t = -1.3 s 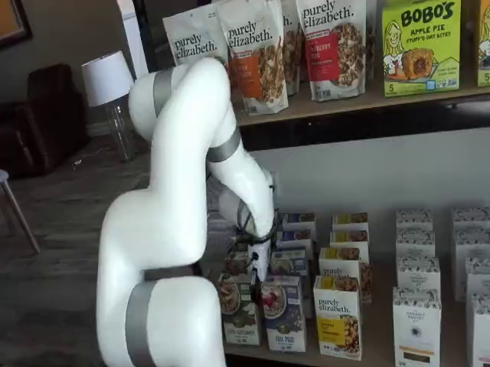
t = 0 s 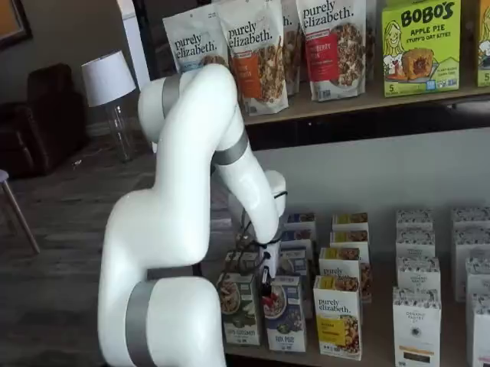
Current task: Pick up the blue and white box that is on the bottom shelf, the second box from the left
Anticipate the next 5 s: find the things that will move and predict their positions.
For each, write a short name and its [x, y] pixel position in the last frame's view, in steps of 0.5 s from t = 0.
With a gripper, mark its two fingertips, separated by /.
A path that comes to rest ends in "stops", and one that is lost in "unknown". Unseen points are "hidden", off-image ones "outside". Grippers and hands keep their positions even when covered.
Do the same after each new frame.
gripper: [266, 294]/[272, 267] [269, 294]/[274, 268] [269, 294]/[274, 268] [269, 291]/[275, 266] [270, 292]/[275, 267] [271, 295]/[276, 271] [272, 298]/[277, 275] [273, 301]/[278, 278] [274, 302]/[279, 279] [275, 300]/[279, 282] [276, 298]/[278, 284]

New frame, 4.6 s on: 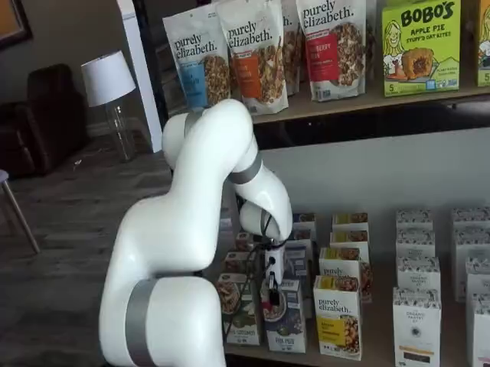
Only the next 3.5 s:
blue and white Flax Plus box: [284, 316] [283, 316] [283, 316] [279, 317] [274, 317] [267, 316] [258, 307] [248, 295]
gripper: [275, 300]/[279, 281] [276, 298]/[278, 284] [275, 296]/[277, 285] [274, 297]/[277, 286] [270, 298]/[272, 287] [260, 295]/[263, 283] [250, 287]/[254, 274] [238, 267]/[242, 254]

